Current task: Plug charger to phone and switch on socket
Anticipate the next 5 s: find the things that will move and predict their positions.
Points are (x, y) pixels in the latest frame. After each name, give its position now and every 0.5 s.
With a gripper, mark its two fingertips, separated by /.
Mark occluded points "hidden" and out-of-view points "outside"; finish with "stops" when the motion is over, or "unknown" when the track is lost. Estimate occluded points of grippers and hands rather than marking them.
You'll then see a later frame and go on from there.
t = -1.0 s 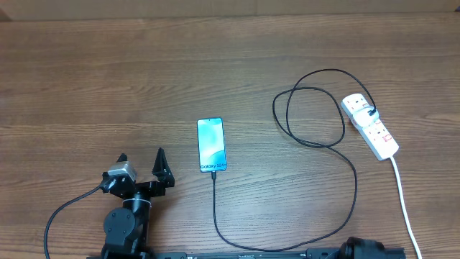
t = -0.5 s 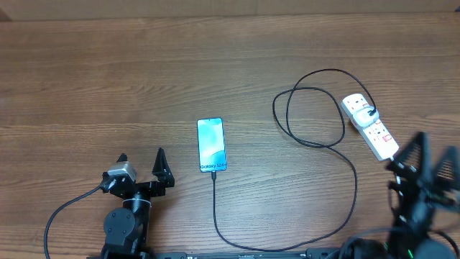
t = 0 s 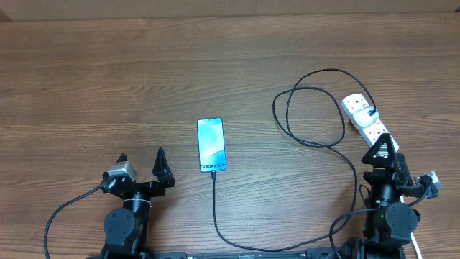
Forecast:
robot's right gripper: (385, 136)/(399, 154) (378, 139)/(392, 158) (379, 138)/(393, 157) (370, 138)/(393, 153) (353, 141)/(391, 148) stops

